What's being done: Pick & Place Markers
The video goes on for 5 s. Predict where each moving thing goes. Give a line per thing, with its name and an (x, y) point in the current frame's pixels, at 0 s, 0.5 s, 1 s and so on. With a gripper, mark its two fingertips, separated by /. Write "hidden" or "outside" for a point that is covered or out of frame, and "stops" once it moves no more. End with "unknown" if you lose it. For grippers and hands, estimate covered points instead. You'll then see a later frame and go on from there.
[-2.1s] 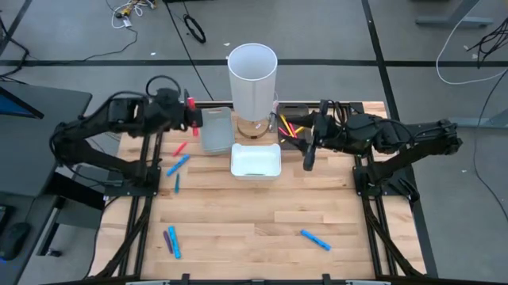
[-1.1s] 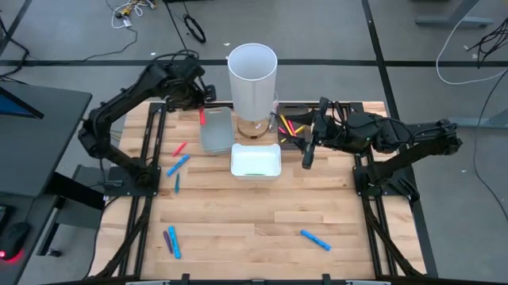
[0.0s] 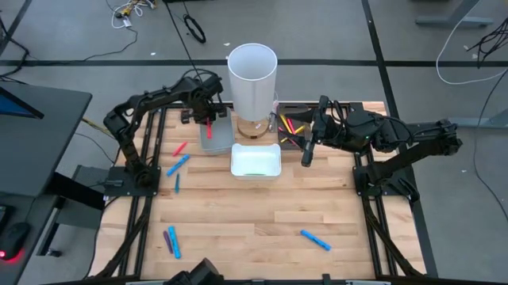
red marker: (208, 126) (210, 135) (216, 135) (223, 135) stops
robot's left gripper: (208, 124)/(211, 123) (209, 134)/(212, 133) (206, 134)/(217, 131) (216, 124)/(227, 122) (201, 114)/(213, 119) (208, 122)/(216, 133) (206, 123)/(215, 135) (221, 131)/(224, 147) (215, 134)/(215, 152) stops
robot's right gripper: (280, 130)/(285, 115) (279, 130)/(284, 116) (276, 131)/(281, 117) (275, 132)/(279, 118) (274, 132)/(279, 117) (274, 133)/(279, 119) (274, 132)/(278, 117) (273, 144)/(276, 129) (283, 153)/(286, 140) (294, 168)/(298, 155) (310, 211)/(314, 200)

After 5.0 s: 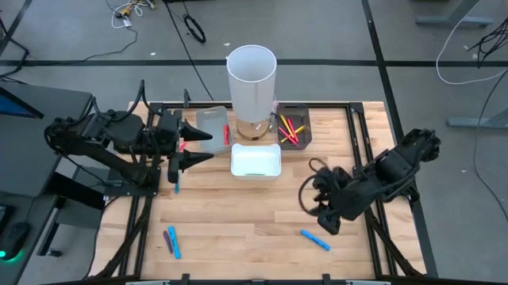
blue marker: (315, 240) (315, 240) (315, 240) (315, 240) (315, 240) hidden hidden (306, 249) stops
robot's left gripper: (213, 137)/(214, 155) (214, 142)/(213, 160) (214, 147)/(212, 165) (213, 148)/(211, 166) stops
robot's right gripper: (310, 211)/(314, 200) (314, 233)/(320, 222) (312, 249)/(322, 231) (321, 262)/(329, 244) (321, 260)/(328, 244) (318, 253)/(325, 237) (316, 256)/(320, 246) (313, 252)/(313, 252) (312, 254)/(314, 248) (312, 251)/(315, 246) (312, 247)/(315, 242)

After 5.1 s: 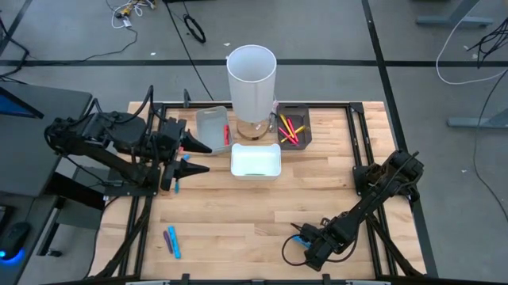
blue marker: (307, 245) (307, 240) (290, 222) (262, 186) (249, 158) (247, 152) (245, 153) (244, 154) (240, 148) (226, 136) (214, 129)
robot's left gripper: (213, 152)/(210, 169) (213, 149)/(211, 166) (214, 146)/(212, 163) (214, 136)/(215, 152) (232, 137)/(234, 153) (254, 146)/(254, 164) (258, 152)/(257, 168) (258, 153)/(258, 165) (256, 151)/(256, 155) (240, 133)/(241, 136) (214, 135)/(216, 136)
robot's right gripper: (313, 246)/(314, 243) (310, 243)/(311, 242) (297, 231)/(298, 229) (262, 198)/(263, 196) (250, 161)/(250, 159) (245, 170)/(245, 167) (245, 170)/(245, 167) (245, 165)/(245, 162) (244, 166)/(245, 159) (254, 159)/(258, 142) (270, 157)/(274, 139)

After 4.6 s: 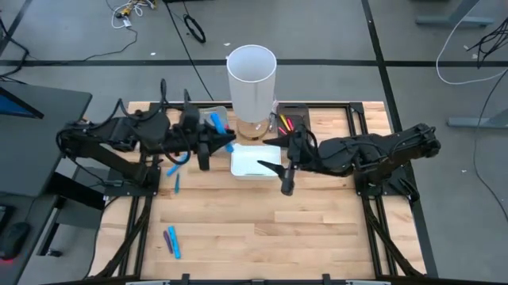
blue marker: (222, 133) (212, 128) (202, 123) (191, 118) (197, 113) (200, 111) (205, 117) (212, 128) (217, 131) (222, 131) (222, 131)
robot's left gripper: (235, 132)/(236, 135) (210, 135)/(213, 136) (196, 131)/(199, 130) (195, 122)/(198, 121) (197, 117)/(200, 116) (201, 112)/(204, 112) (203, 119)/(206, 119) (213, 134)/(216, 133) (213, 134)/(223, 131) (208, 122)/(221, 120) (203, 114)/(214, 119)
robot's right gripper: (258, 159)/(262, 141) (272, 154)/(277, 137) (279, 144)/(284, 128) (281, 137)/(285, 121) (279, 143)/(283, 127) (281, 143)/(284, 128) (280, 143)/(284, 127) (276, 140)/(280, 124) (272, 145)/(276, 129) (279, 146)/(282, 130) (288, 137)/(292, 122)

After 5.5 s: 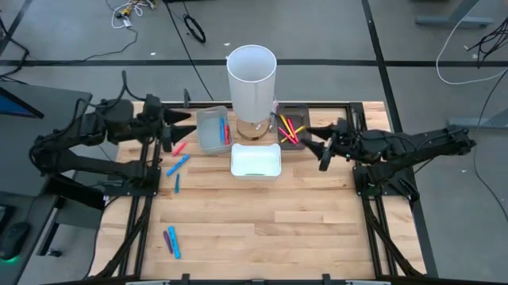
robot's left gripper: (192, 115)/(197, 126) (194, 124)/(198, 136) (195, 118)/(200, 131) (194, 117)/(198, 129) (190, 114)/(194, 125) (189, 110)/(193, 121) (195, 131)/(194, 145) (189, 142)/(192, 154) (171, 144)/(181, 153) (162, 140)/(176, 146) (161, 140)/(175, 149)
robot's right gripper: (300, 139)/(305, 129) (323, 140)/(327, 133) (332, 146)/(335, 138) (319, 158)/(322, 151) stops

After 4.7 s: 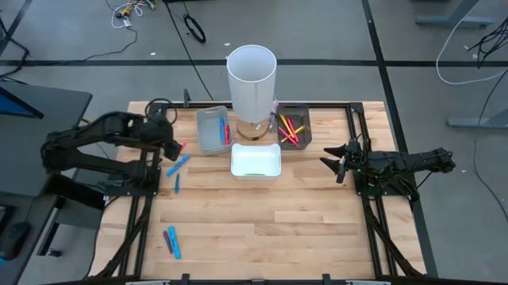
robot's left gripper: (162, 140)/(177, 148) (159, 146)/(172, 155) (173, 156)/(183, 166) (172, 157)/(183, 166) (177, 161)/(188, 170) (181, 164)/(190, 172) (184, 167)/(189, 171) (186, 168)/(188, 169) (183, 164)/(187, 165) (184, 165)/(187, 166) (185, 168)/(188, 168)

